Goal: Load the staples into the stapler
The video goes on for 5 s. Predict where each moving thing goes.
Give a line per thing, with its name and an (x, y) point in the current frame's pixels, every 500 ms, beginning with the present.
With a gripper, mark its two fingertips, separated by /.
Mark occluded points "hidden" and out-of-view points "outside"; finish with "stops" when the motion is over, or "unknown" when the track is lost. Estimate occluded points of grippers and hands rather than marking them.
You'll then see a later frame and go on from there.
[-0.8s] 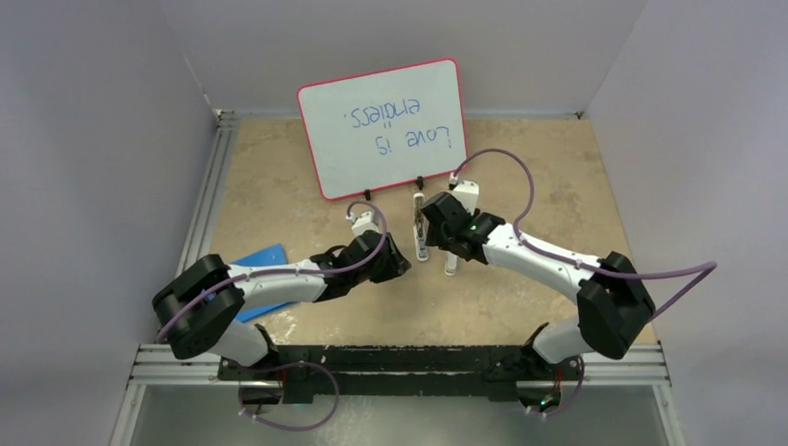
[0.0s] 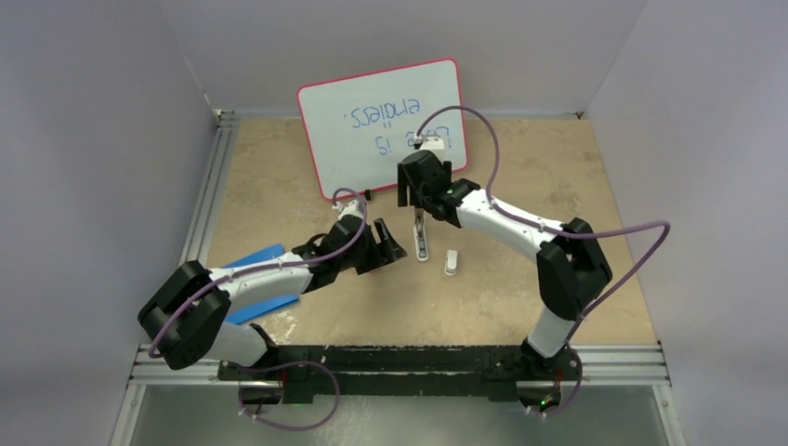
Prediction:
white stapler: (420, 228) (420, 228) (420, 228) (421, 229) (421, 230) (425, 238) (426, 243) hidden (426, 244) hidden (427, 244)
robot's left gripper: (384, 260)/(405, 253) (386, 269)/(405, 261) (394, 268)/(407, 263) (412, 257)/(418, 255) (418, 255)/(420, 254) (420, 255)/(422, 254) (421, 254)/(423, 254) (414, 253)/(417, 252) (394, 246)/(399, 246) (381, 235)/(386, 235) (376, 243)/(382, 242)
robot's right gripper: (405, 193)/(432, 192) (412, 195)/(428, 194) (414, 195)/(424, 195) (418, 199)/(426, 199) (418, 201)/(427, 200) (424, 216)/(432, 215) (422, 240)/(430, 239) (418, 246)/(434, 246) (421, 244)/(431, 244) (424, 253)/(429, 253) (426, 243)/(434, 243)

